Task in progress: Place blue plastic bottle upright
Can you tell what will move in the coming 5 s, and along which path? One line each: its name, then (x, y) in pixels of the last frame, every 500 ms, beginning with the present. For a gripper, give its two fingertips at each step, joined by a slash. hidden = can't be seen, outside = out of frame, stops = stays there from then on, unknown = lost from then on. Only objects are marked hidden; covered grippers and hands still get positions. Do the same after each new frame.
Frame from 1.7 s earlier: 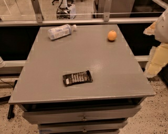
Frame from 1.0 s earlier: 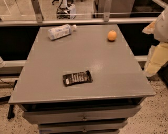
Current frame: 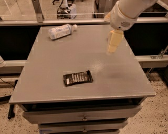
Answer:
robot gripper with yellow fingers: (110, 53)/(104, 19) (102, 46)/(98, 13) (94, 41)/(93, 7) (74, 31)/(76, 4) (62, 29)/(65, 2) (58, 32)/(60, 5) (63, 39)/(60, 13) (64, 42)/(61, 18) (65, 42)/(60, 18) (65, 43)/(59, 19) (64, 43)/(58, 22)

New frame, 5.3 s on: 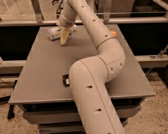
clear plastic bottle with blue label: (61, 32) (62, 33) (66, 32) (70, 30) (73, 28) (73, 27) (70, 24) (70, 24) (73, 23) (75, 22) (71, 21)
robot gripper with yellow fingers: (62, 44)/(57, 24) (61, 40)/(57, 27) (64, 37)/(61, 27) (68, 35)/(65, 25) (73, 34)/(69, 23) (73, 33)/(68, 22) (71, 31)/(64, 20) (74, 30)/(64, 20) (79, 30)/(67, 19) (80, 29)/(69, 18) (77, 29)/(65, 18)

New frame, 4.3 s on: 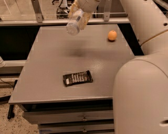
clear plastic bottle with blue label: (76, 22) (72, 21) (68, 21) (65, 20) (61, 19) (57, 18) (57, 19) (57, 18) (57, 19) (61, 24) (64, 29)
robot gripper with yellow fingers: (82, 29)/(70, 18) (78, 29)/(66, 18) (75, 29)/(63, 18) (71, 29)/(59, 18) (67, 27)/(56, 20) (62, 26)/(53, 21) (60, 26)/(54, 24) (60, 25)/(53, 23) (60, 24)/(55, 25) (63, 29)/(59, 32) (67, 34)/(63, 38)

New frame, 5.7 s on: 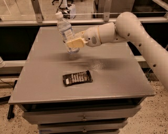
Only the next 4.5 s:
clear plastic bottle with blue label: (67, 34) (70, 37) (72, 38) (74, 39) (75, 40) (75, 41) (73, 43) (73, 43) stops
robot gripper with yellow fingers: (70, 39)/(67, 45) (72, 40)/(68, 47) (75, 41)/(70, 48) (77, 42)/(71, 49) (78, 42)/(72, 50) (78, 43)/(72, 51) (78, 44)/(70, 53) (84, 44)/(73, 57) (91, 44)/(77, 60) (96, 44)/(79, 63)

